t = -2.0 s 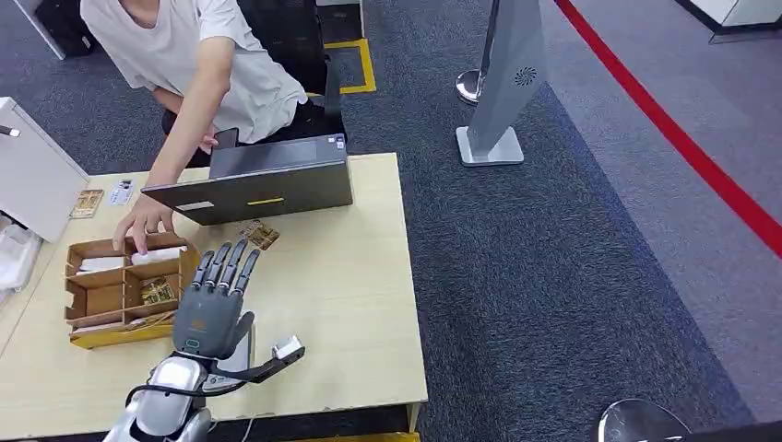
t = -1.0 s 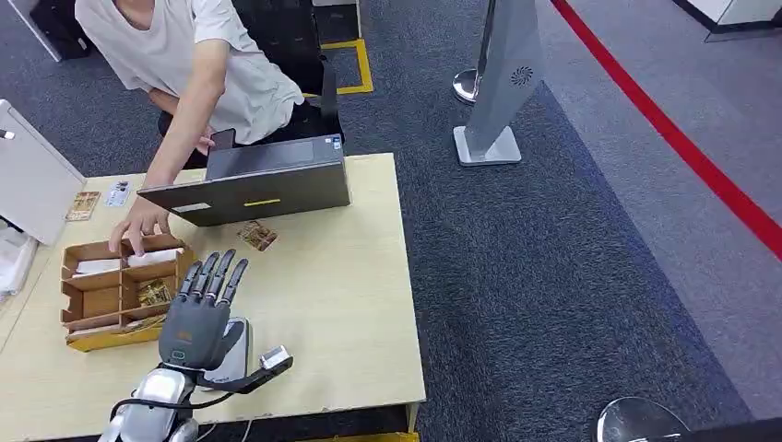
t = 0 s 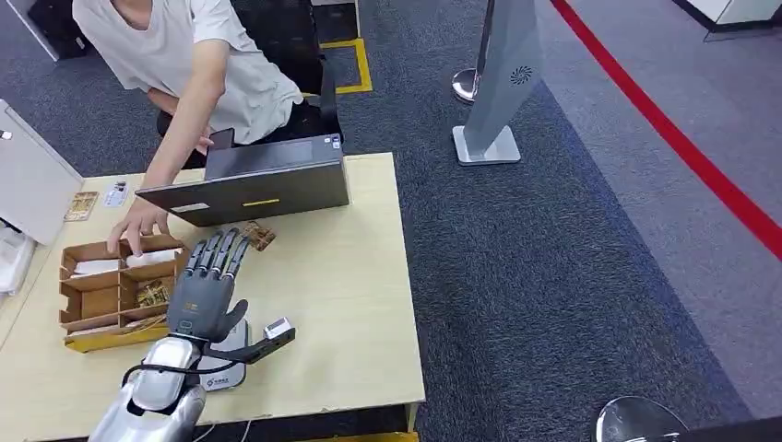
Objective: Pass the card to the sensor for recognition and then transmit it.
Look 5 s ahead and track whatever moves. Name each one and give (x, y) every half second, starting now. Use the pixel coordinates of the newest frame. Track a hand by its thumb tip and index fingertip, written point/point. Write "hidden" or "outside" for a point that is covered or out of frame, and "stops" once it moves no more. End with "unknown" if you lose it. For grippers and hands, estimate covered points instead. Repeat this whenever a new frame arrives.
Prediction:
robot hand: (244, 303)/(247, 238) (250, 302)/(252, 239) (266, 288)/(266, 223) (281, 303)/(283, 238) (276, 321)/(276, 256) (261, 332)/(257, 266) (200, 353)/(176, 292) (117, 419)/(73, 359) outside outside (64, 440)/(22, 383)
human hand on the left: (126, 236)/(110, 253) (126, 236)/(110, 252) (125, 237)/(109, 253) (125, 237)/(109, 253) (126, 237)/(111, 253) (45, 60)/(25, 52) outside outside outside outside outside

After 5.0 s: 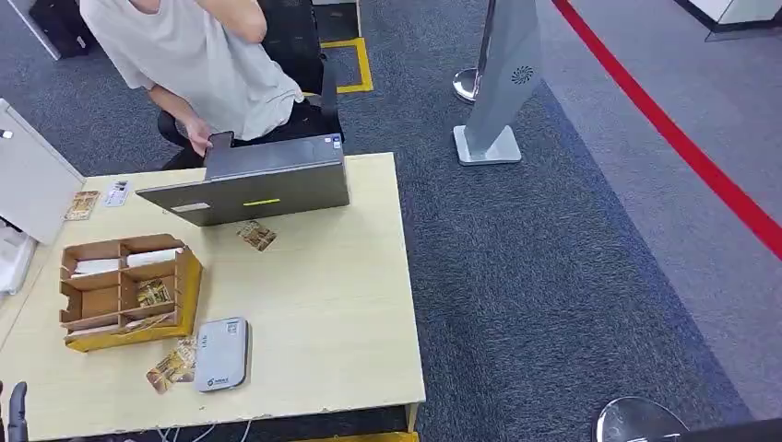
robot hand: (64, 440)/(22, 383) (93, 425)/(51, 367) (121, 405)/(76, 348) (139, 373)/(92, 317) (157, 345)/(107, 292) (154, 343)/(108, 288) (155, 344)/(112, 288) (157, 345)/(114, 289) stops
human hand on the left: outside outside outside outside outside (118, 104)/(106, 106) (163, 182)/(155, 193) (170, 190)/(161, 206) (171, 192)/(165, 212) stops

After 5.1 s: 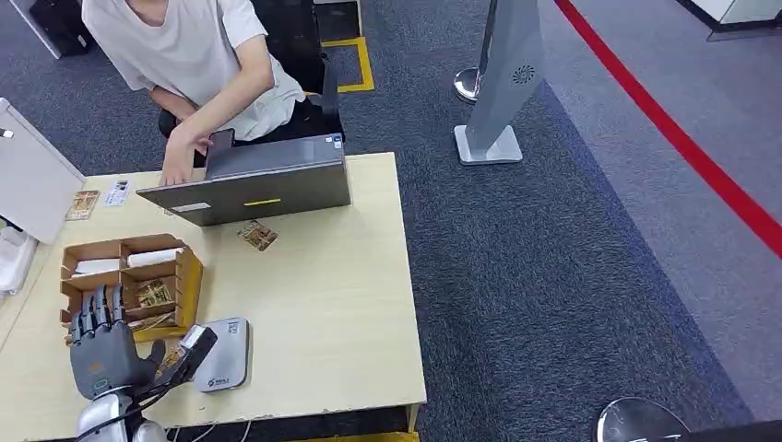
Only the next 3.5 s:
robot hand: (160, 341)/(120, 286) (150, 327)/(143, 319) (150, 326)/(143, 317) (142, 312)/(135, 303) (120, 289)/(113, 279) (64, 264)/(56, 252) outside outside
human hand on the left: (171, 192)/(166, 212) (171, 192)/(166, 212) (166, 193)/(156, 210) (138, 210)/(127, 226) (123, 223)/(111, 240) (111, 224)/(95, 243) (38, 209)/(30, 226) (1, 209)/(0, 221)

